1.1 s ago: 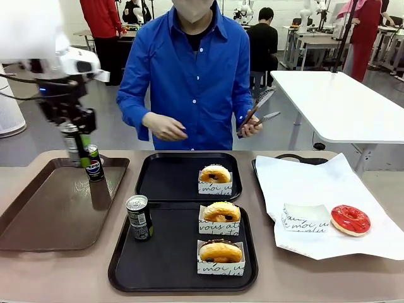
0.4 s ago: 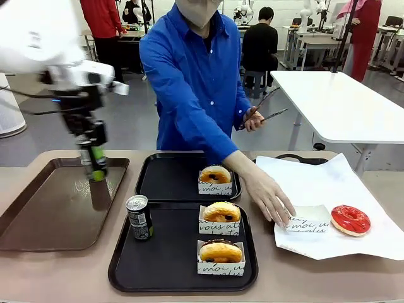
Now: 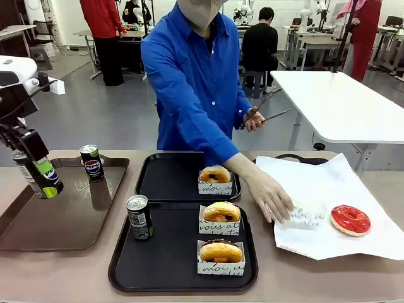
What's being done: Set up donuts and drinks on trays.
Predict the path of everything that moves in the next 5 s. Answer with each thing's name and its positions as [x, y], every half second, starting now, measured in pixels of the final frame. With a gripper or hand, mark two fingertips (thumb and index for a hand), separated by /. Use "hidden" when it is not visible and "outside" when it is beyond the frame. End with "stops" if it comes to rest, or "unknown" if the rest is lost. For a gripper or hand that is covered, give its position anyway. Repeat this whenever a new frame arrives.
black and green Pepsi can: [37, 175] [43, 171] [66, 163] [107, 148] [129, 145] [144, 155] [150, 164] [130, 163] [55, 162] [85, 151] [110, 157]
white paper box with lettering: [303, 216] [220, 162] [171, 125] [173, 123] [179, 128] [189, 128] [196, 133] [215, 163] stops
red glazed donut: [350, 220] [350, 220] [350, 220] [342, 208] [285, 161] [198, 107] [195, 125] [215, 158] stops
metal tongs: [264, 112] [292, 143] [319, 172] [328, 181] [288, 148] [225, 104] [227, 104] [276, 94] [271, 96] [259, 95] [257, 97]
hand on the left: [284, 203]/[293, 210] [207, 150]/[211, 160] [162, 115]/[162, 127] [166, 113]/[165, 124] [170, 116]/[171, 128] [177, 118]/[179, 128] [183, 124]/[186, 132] [201, 156]/[204, 165] [173, 129]/[172, 136] outside outside
hand on the right: [256, 109]/[261, 122] [291, 135]/[289, 148] [320, 160]/[315, 171] [327, 167]/[322, 176] [293, 141]/[287, 149] [238, 103]/[234, 113] [235, 102]/[234, 116] [274, 100]/[271, 108] [266, 103]/[263, 110] [252, 102]/[251, 109] [251, 104]/[250, 111]
robot's left gripper: [46, 170]/[33, 163] [54, 169]/[41, 162] [69, 162]/[57, 155] [113, 146]/[103, 138] [137, 143]/[126, 135] [151, 155]/[142, 147] [156, 165]/[147, 158] [132, 162]/[123, 154] [63, 162]/[53, 150] [92, 152]/[82, 141] [147, 148]/[137, 140]

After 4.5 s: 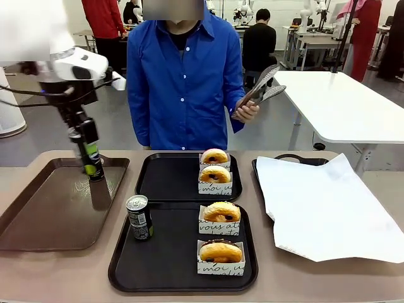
black and green Pepsi can: [85, 151] [110, 157] [136, 163] [161, 169] stops
metal tongs: [259, 95] [257, 97] [256, 99] [254, 102] [257, 105] stops
hand on the right: [252, 102]/[251, 109] [251, 104]/[250, 111] [251, 106]/[249, 114] [250, 107]/[249, 117] [253, 110]/[251, 119] stops
robot's left gripper: [92, 152]/[82, 141] [147, 148]/[137, 140] [164, 164]/[154, 156] [169, 167]/[157, 157] [167, 156]/[150, 143] [156, 166]/[133, 154] [158, 164]/[135, 153] [144, 147]/[120, 139] [66, 139]/[38, 138] [48, 154]/[20, 153] [46, 149]/[21, 152]

